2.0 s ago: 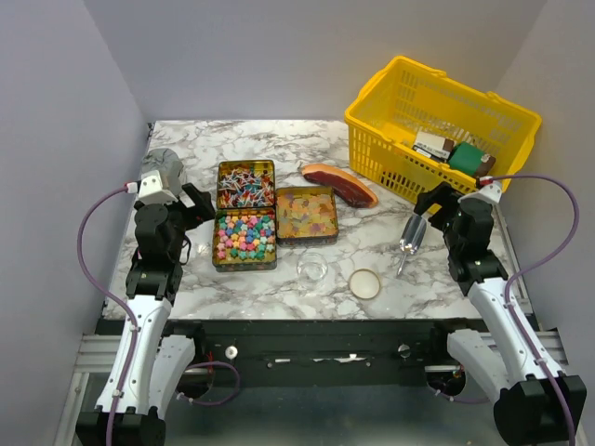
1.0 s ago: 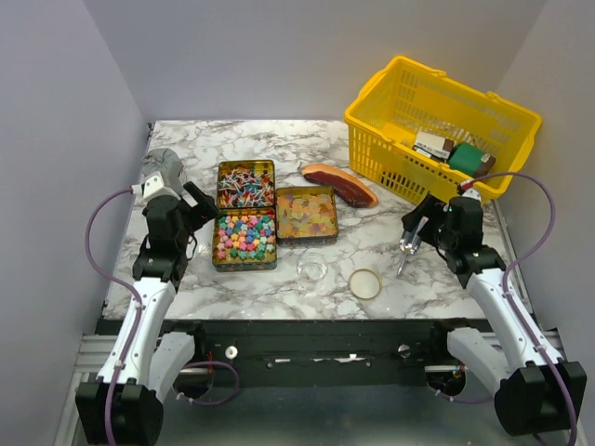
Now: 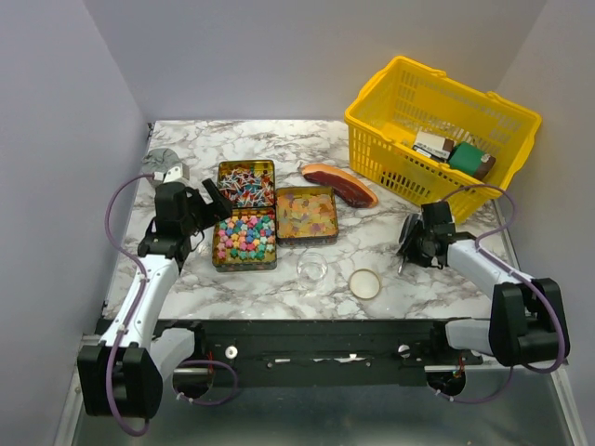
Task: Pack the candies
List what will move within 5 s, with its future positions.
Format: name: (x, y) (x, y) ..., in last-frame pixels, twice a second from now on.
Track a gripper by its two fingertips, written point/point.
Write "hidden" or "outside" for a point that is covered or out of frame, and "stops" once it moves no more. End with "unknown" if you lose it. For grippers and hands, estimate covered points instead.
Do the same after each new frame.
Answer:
metal scoop: (409, 237) (394, 231) (330, 218) (317, 233) (310, 244) (311, 246) (315, 236) (318, 229) stops
robot's left gripper: (205, 212)/(230, 202) (211, 205)/(236, 195) (255, 185)/(274, 185) (287, 195)/(302, 201) (289, 214)/(298, 222) (296, 224)/(296, 224) (298, 214)/(298, 214) (298, 210)/(298, 210) (299, 211)/(299, 211) (299, 211)/(299, 211) (295, 216)/(299, 216)
robot's right gripper: (398, 253)/(409, 259) (387, 252)/(387, 252) (333, 243)/(333, 243) (316, 259)/(316, 259) (322, 265)/(322, 265) (325, 268)/(325, 268) (329, 261)/(348, 239) (334, 246)/(350, 230) (333, 245)/(342, 235) (335, 246)/(336, 244) (334, 239)/(335, 238)

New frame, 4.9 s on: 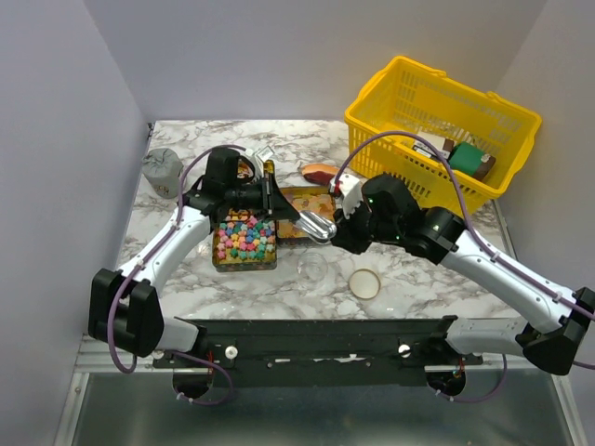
metal scoop: (320, 229) (320, 219) (323, 200) (325, 214) (323, 216) (315, 218) (307, 210) (303, 203) (300, 203) (298, 203) (295, 203)
robot's left gripper: (298, 214)/(298, 214) (274, 205)/(295, 203) (257, 202)/(281, 199) (254, 194)/(277, 194) (260, 196)/(278, 196) (272, 199)/(276, 199) stops
robot's right gripper: (334, 239)/(335, 238) (337, 230)/(338, 229) (336, 205)/(337, 204) (339, 221)/(340, 220) (335, 223)/(336, 222) (330, 224)/(331, 223) (321, 218)/(322, 217) (315, 214)/(316, 213) (314, 221)/(315, 220) stops

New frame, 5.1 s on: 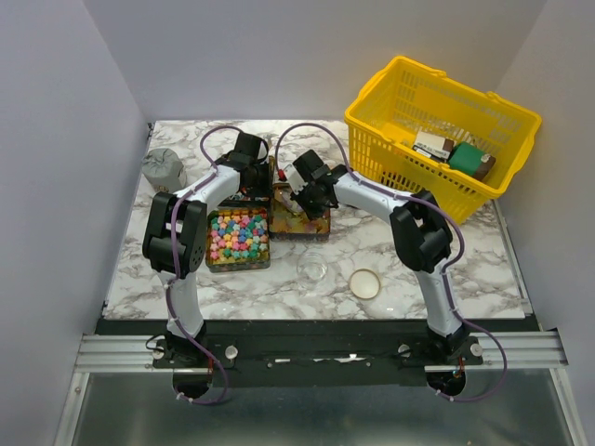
metal scoop: (295, 203) (297, 204) (306, 222) (318, 243) (329, 265) (335, 275) (333, 276) (332, 277) (330, 272) (322, 249) (316, 231)
robot's left gripper: (273, 196)/(273, 196) (272, 198)/(278, 198) (268, 189)/(280, 188) (248, 198)/(263, 196) (247, 200)/(263, 199) (248, 200)/(263, 198) (248, 201)/(264, 200) (248, 202)/(265, 200) (248, 203)/(270, 200) (264, 198)/(285, 198) (297, 199)/(307, 204)
robot's right gripper: (310, 219)/(311, 218) (315, 223)/(316, 222) (319, 213)/(321, 212) (339, 235)/(340, 234) (350, 281)/(351, 280) (360, 294)/(361, 293) (356, 295)/(357, 294) (354, 296)/(356, 295) (351, 290)/(352, 289) (349, 262)/(350, 260) (341, 245)/(342, 244)

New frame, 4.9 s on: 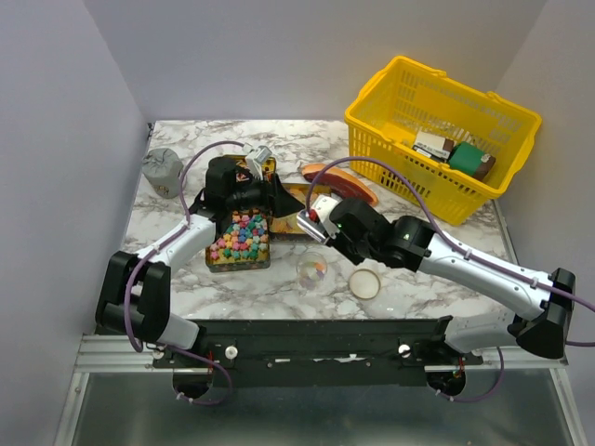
metal scoop: (316, 230) (313, 231) (320, 221) (325, 215) (322, 199) (309, 203) (297, 208) (296, 214) (295, 220) stops
robot's left gripper: (294, 202)/(306, 206) (302, 201)/(311, 207) (303, 207)/(310, 212) (307, 206)/(313, 209) (279, 190)/(297, 191) (252, 206)/(268, 204) (259, 220)/(267, 218) (265, 220)/(269, 219) stops
robot's right gripper: (343, 246)/(345, 245) (339, 246)/(340, 244) (339, 236)/(340, 235) (346, 228)/(347, 226) (347, 205)/(348, 203) (338, 197)/(338, 196) (332, 206)/(332, 205) (322, 213)/(322, 211) (314, 222)/(314, 221) (310, 226)/(310, 225) (312, 228)/(312, 226)

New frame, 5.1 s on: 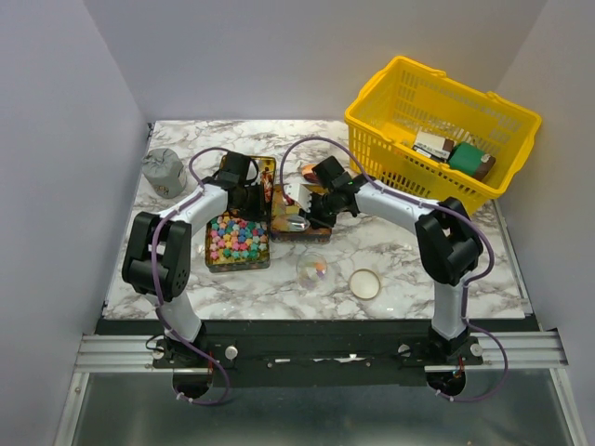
metal scoop: (297, 223) (298, 219) (302, 210) (306, 206) (316, 218) (325, 239) (332, 262) (336, 265) (341, 261) (341, 253) (313, 225)
robot's left gripper: (267, 219)/(270, 219) (267, 208)/(270, 207) (264, 208)/(268, 208) (262, 205)/(266, 205) (260, 204)/(267, 203) (259, 205)/(266, 204) (259, 206)/(266, 205) (259, 206)/(266, 205) (257, 206)/(265, 205) (256, 205)/(264, 204) (249, 195)/(270, 193)
robot's right gripper: (312, 228)/(312, 226) (315, 224)/(316, 223) (319, 215)/(319, 213) (325, 215)/(325, 214) (336, 219)/(336, 217) (354, 245)/(354, 243) (356, 265)/(356, 264) (362, 265)/(362, 264) (363, 258)/(363, 256) (367, 253)/(367, 252) (341, 232)/(342, 230)

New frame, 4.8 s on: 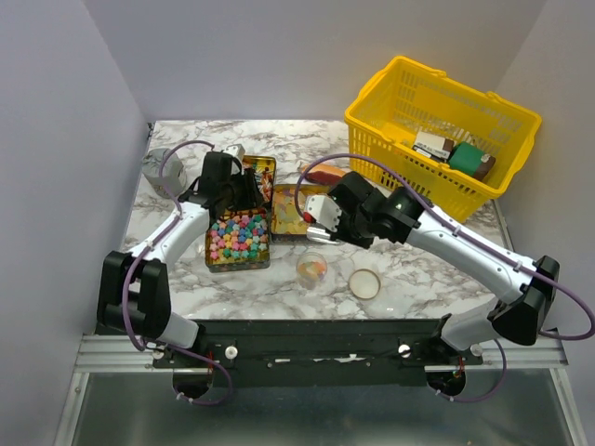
metal scoop: (326, 236) (294, 208) (291, 209) (287, 208) (266, 211) (255, 230) (262, 248) (265, 250) (270, 252) (273, 250) (266, 239)
tin of colourful star candies: (238, 240) (238, 240) (238, 240) (238, 240) (238, 240) (238, 240) (241, 240) (247, 241) (256, 242) (263, 240) (265, 237)
tin of orange gummy candies: (301, 213) (301, 213) (301, 213) (301, 213) (301, 213) (301, 213) (304, 213) (311, 213) (320, 215) (330, 217) (329, 217)
robot's left gripper: (250, 201)/(263, 199) (255, 190)/(276, 190) (259, 197)/(276, 198) (261, 201)/(276, 201) (211, 204)/(233, 194) (203, 230)/(220, 222) (208, 243)/(214, 241) (215, 245)/(215, 245) (228, 244)/(228, 244) (236, 242)/(236, 242) (238, 240)/(238, 240)
robot's right gripper: (352, 238)/(353, 236) (315, 217)/(316, 216) (306, 218)/(306, 216) (305, 221)/(306, 219) (279, 218)/(280, 217) (267, 244)/(268, 243) (270, 251)/(271, 250) (271, 253)/(272, 253) (281, 257)/(282, 257) (283, 256)/(284, 255) (280, 250)/(281, 249)

